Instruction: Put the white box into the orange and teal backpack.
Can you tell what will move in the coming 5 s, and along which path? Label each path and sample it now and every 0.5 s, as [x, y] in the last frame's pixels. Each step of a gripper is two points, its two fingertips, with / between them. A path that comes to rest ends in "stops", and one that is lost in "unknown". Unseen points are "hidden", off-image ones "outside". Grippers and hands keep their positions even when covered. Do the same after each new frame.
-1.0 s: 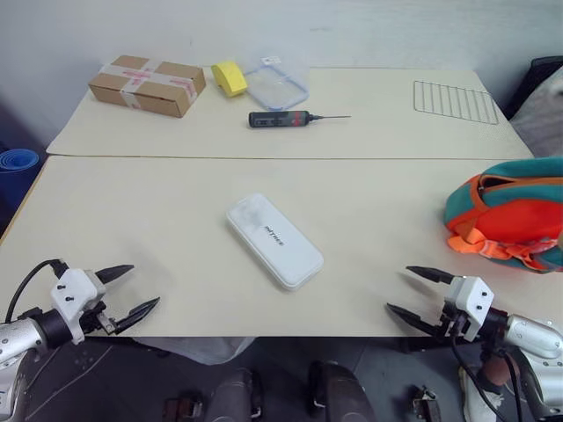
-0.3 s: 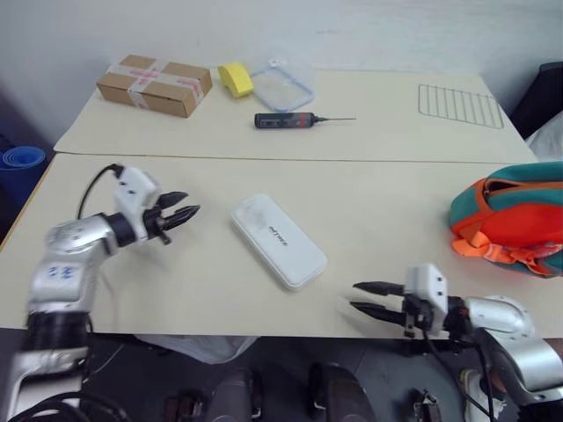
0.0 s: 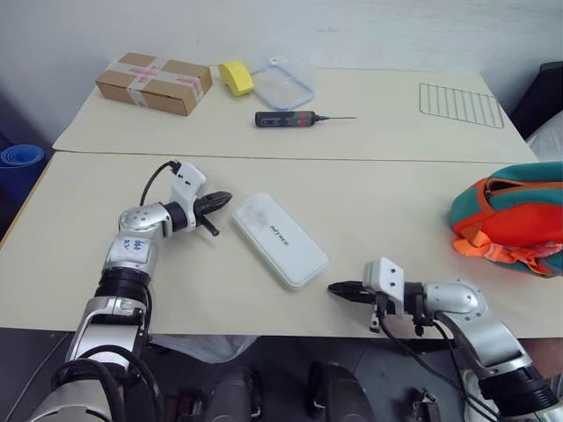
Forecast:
white box: [279, 241] [294, 244] [311, 252] [316, 254] [317, 253] [314, 255] [310, 271] [307, 268] [304, 266] [252, 238] [203, 190]
orange and teal backpack: [521, 219] [521, 219] [521, 219] [521, 219] [521, 219] [521, 219] [520, 217] [519, 206] [510, 193] [427, 186] [388, 222]
beige plush zipper charm: hidden hidden hidden hidden hidden hidden hidden hidden [517, 181] [371, 144] [346, 209]
left gripper: [231, 194]/[232, 197] [249, 216]/[249, 219] [257, 245]/[256, 248] [263, 248]/[260, 250] [294, 245]/[286, 253] [297, 255]/[292, 260] [286, 277]/[281, 281] [285, 275]/[279, 279] [282, 273]/[277, 278] [235, 246]/[232, 252] [189, 207]/[186, 216]
right gripper: [328, 287]/[328, 289] [338, 265]/[338, 267] [366, 252]/[366, 255] [371, 250]/[371, 253] [366, 247]/[366, 249] [395, 255]/[385, 261] [519, 278]/[474, 294] [517, 246]/[480, 261] [498, 216]/[471, 229] [370, 223]/[350, 234] [368, 280]/[358, 291]

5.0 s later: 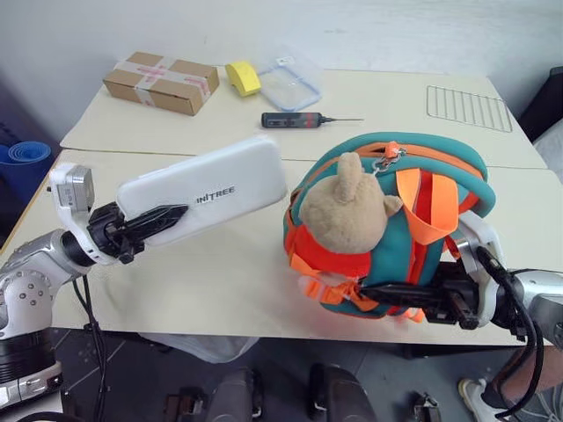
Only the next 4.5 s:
white box: [203, 190] [274, 178] [374, 200] hidden hidden hidden hidden hidden hidden hidden
orange and teal backpack: [388, 222] [395, 218] [398, 223] [388, 219] [395, 215] [397, 212] [390, 208] [376, 221] [394, 214] [388, 210]
beige plush zipper charm: [346, 209] [358, 205] [351, 215] [340, 223] [349, 216] [376, 213] [305, 164] [265, 233] [272, 171] [282, 221]
left gripper: [189, 207]/[186, 216] [252, 194]/[247, 201] [357, 203]/[354, 210] [320, 177]/[311, 222] [328, 173]/[315, 238] [354, 188]/[347, 237] [283, 161]/[283, 178] [252, 226]/[252, 236] [258, 171]/[259, 180] [269, 216]/[270, 226]
right gripper: [368, 280]/[358, 291] [367, 279]/[358, 289] [367, 282]/[357, 293] [360, 273]/[350, 282] [355, 265]/[346, 274] [356, 263]/[347, 272] [356, 258]/[347, 266] [378, 264]/[369, 272] [384, 263]/[376, 271] [383, 252]/[374, 259]

